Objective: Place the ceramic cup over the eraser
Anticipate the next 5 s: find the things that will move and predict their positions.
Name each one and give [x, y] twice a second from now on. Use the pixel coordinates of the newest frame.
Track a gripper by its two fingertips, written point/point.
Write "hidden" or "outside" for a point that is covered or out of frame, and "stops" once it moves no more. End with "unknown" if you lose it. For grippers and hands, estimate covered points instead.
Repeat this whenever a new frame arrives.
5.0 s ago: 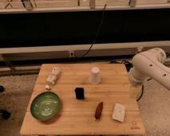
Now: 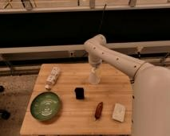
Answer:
white cup: [95, 76] [95, 76] [95, 76] [95, 76] [95, 76] [95, 76] [95, 76] [95, 76] [94, 76] [93, 75] [91, 73]
robot's right gripper: [98, 79]/[90, 66] [97, 79]/[88, 67] [97, 80]/[88, 68] [97, 80]/[88, 68] [97, 80]/[88, 69] [100, 79]/[91, 68] [100, 79]/[91, 68] [98, 79]/[90, 68] [95, 77]/[91, 72] [92, 74]/[92, 73] [89, 70]/[89, 69]

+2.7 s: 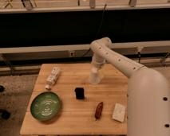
white cup: [95, 76] [95, 76] [95, 76] [94, 76] [92, 74] [89, 73] [86, 74] [83, 78] [82, 81] [81, 85] [81, 88]
robot's right gripper: [100, 79]/[91, 68] [99, 79]/[90, 68] [97, 79]/[90, 70] [94, 76]/[92, 73] [91, 72]/[91, 71] [88, 69]/[87, 68] [84, 72]/[83, 71] [82, 76]/[81, 76] [81, 79]/[80, 78] [79, 82]/[78, 81] [79, 85]/[78, 84]

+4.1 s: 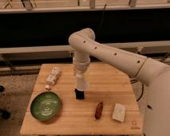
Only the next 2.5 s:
white cup: [82, 82] [81, 85] [80, 89] [84, 90] [85, 91] [85, 91]
robot's right gripper: [80, 80]/[79, 79] [79, 82]/[78, 82] [79, 86]/[78, 85] [83, 87]/[82, 86] [88, 92]/[80, 84] [90, 94]/[77, 82]

